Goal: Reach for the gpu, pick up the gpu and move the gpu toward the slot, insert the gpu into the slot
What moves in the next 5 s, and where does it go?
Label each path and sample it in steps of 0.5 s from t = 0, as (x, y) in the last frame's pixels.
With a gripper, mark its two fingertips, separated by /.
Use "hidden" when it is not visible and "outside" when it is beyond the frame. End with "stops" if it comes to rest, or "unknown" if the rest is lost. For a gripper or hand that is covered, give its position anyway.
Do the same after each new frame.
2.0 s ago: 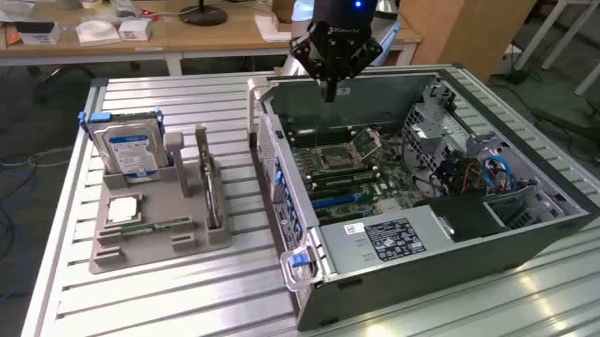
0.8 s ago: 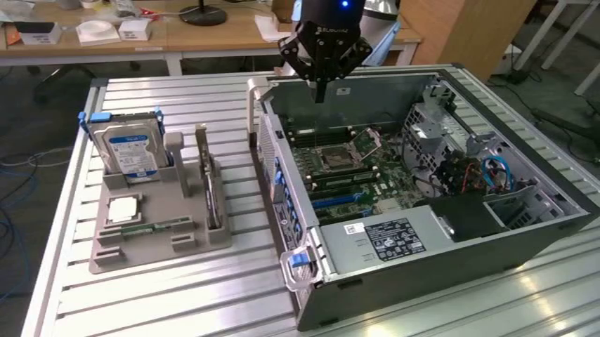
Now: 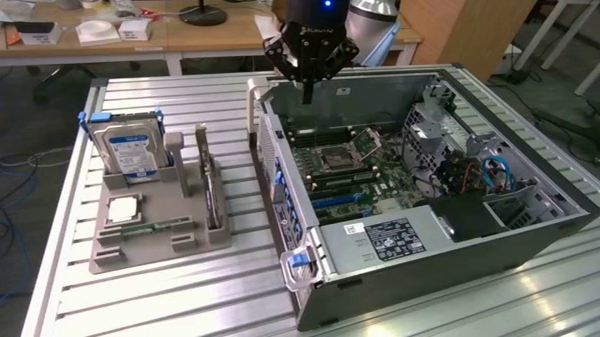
gripper: (305, 101)/(305, 101) (297, 102)/(297, 102) (288, 103)/(288, 103) (280, 104)/(280, 104) (267, 105)/(267, 105) (253, 106)/(252, 106) (239, 107)/(238, 107) (223, 109)/(223, 109) (209, 110)/(209, 110) (194, 111)/(194, 111) (190, 112)/(190, 112)

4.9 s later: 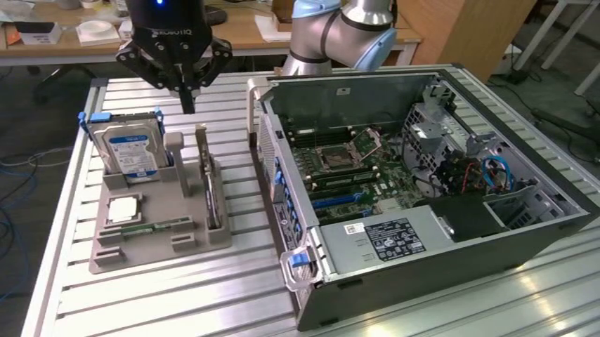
gripper: (190, 112)/(190, 112) (190, 112)/(190, 112) (191, 112)/(189, 112) (198, 111)/(182, 112) (205, 110)/(173, 112) (208, 113)/(171, 116) (209, 118)/(172, 122) (209, 123)/(173, 127) (210, 129)/(174, 133) (211, 133)/(176, 137) (212, 137)/(177, 141)

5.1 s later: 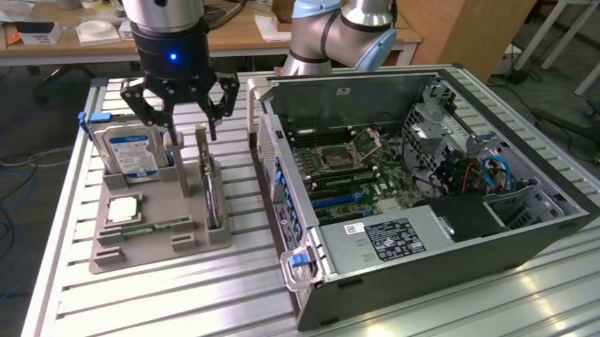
gripper: (212, 138)/(177, 142) (213, 141)/(179, 146) (214, 145)/(180, 149) (214, 149)/(181, 154) (215, 153)/(182, 158) (215, 157)/(183, 162) (216, 161)/(184, 166) (217, 167)/(185, 172) (217, 172)/(186, 177) (218, 176)/(187, 181) (219, 180)/(188, 184)

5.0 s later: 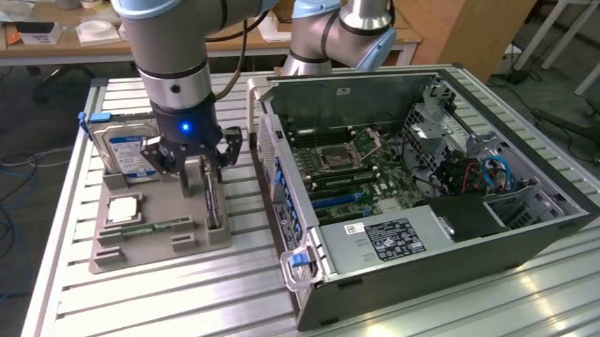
gripper: (219, 180)/(188, 184) (219, 184)/(189, 188) (220, 187)/(190, 191) (222, 187)/(193, 191) (223, 188)/(193, 192) (223, 188)/(193, 192) (218, 189)/(198, 192) (214, 190)/(203, 191) stops

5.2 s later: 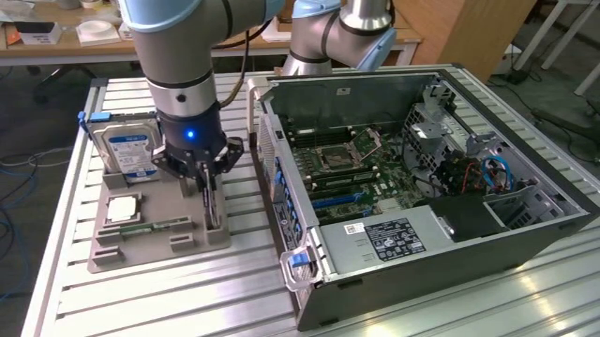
graphics card: (207, 182) (206, 176) (205, 171) (203, 161) (202, 153) (203, 148) (205, 145) (204, 142) (204, 136) (203, 130) (203, 124)
gripper: (213, 187)/(203, 189) (212, 180)/(202, 181) (211, 175)/(201, 177) (210, 167)/(199, 168) (208, 157)/(197, 158) (210, 153)/(198, 154) (212, 152)/(201, 153) (212, 148)/(200, 149) (211, 142)/(199, 143) (211, 136)/(199, 137) (211, 129)/(199, 130)

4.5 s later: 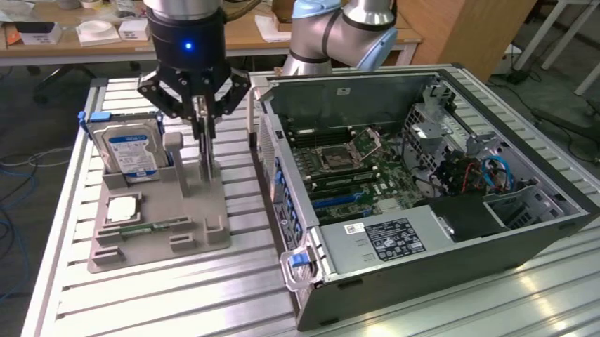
graphics card: (203, 130) (203, 124) (204, 118) (206, 112) (208, 106) (210, 100) (214, 95) (230, 93) (246, 92) (262, 91) (276, 90)
gripper: (211, 136)/(199, 137) (211, 129)/(199, 130) (211, 124)/(199, 125) (210, 114)/(197, 115) (208, 102)/(195, 103) (214, 99)/(201, 99) (221, 98)/(208, 98) (235, 97)/(222, 97) (251, 95)/(239, 96) (267, 94)/(255, 94) (280, 93)/(268, 93)

